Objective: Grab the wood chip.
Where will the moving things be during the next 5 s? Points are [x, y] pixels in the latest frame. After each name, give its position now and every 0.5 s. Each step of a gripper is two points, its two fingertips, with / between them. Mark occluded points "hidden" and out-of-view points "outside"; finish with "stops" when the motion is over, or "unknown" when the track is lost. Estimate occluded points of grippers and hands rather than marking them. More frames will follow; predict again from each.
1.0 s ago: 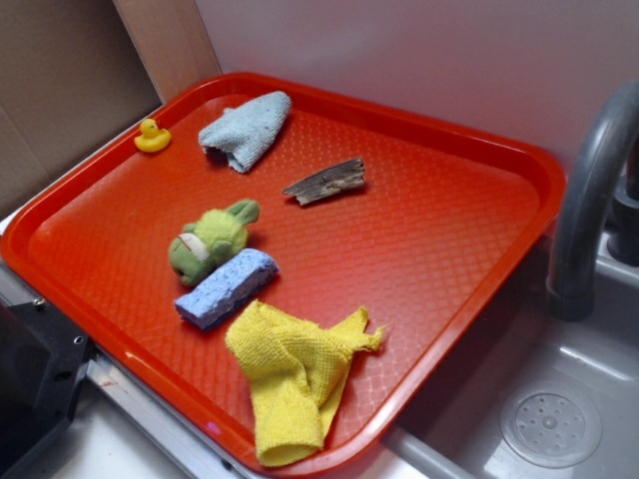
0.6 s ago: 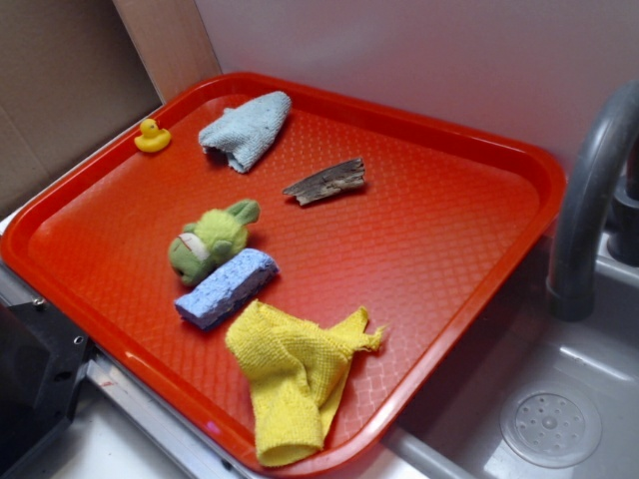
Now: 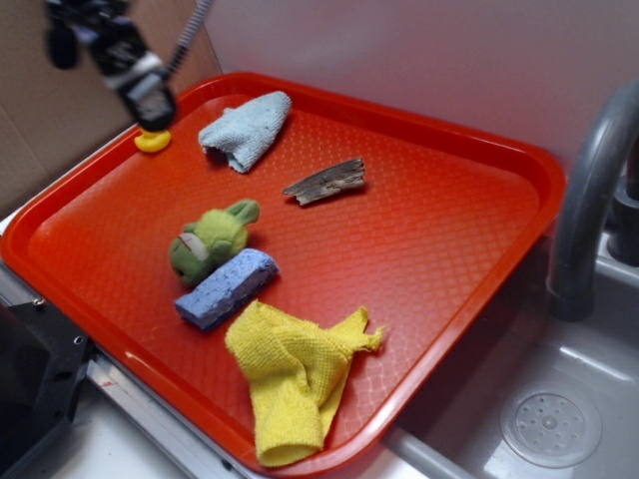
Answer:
wood chip: [327, 182] [327, 182] [327, 182] [328, 181] [324, 180] [313, 180] stops
robot's right gripper: [157, 77]/[179, 104] [201, 92]/[217, 120] [287, 141]/[310, 176] [329, 176]/[351, 215] [328, 180]/[342, 202] [222, 96]/[233, 101] outside [239, 74]/[290, 74] [295, 161]/[351, 181] [295, 177]/[346, 200] [305, 178]/[349, 198]

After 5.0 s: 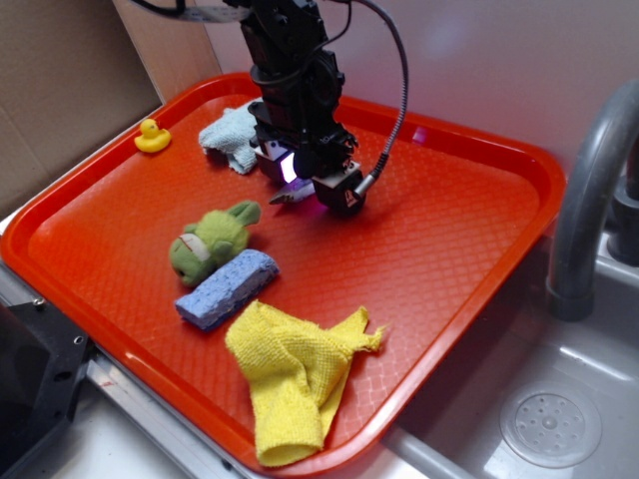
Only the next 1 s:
wood chip: [310, 182] [309, 186] [263, 158]
robot's right gripper: [305, 178]/[349, 198] [310, 180]/[340, 194] [273, 163]/[303, 177]

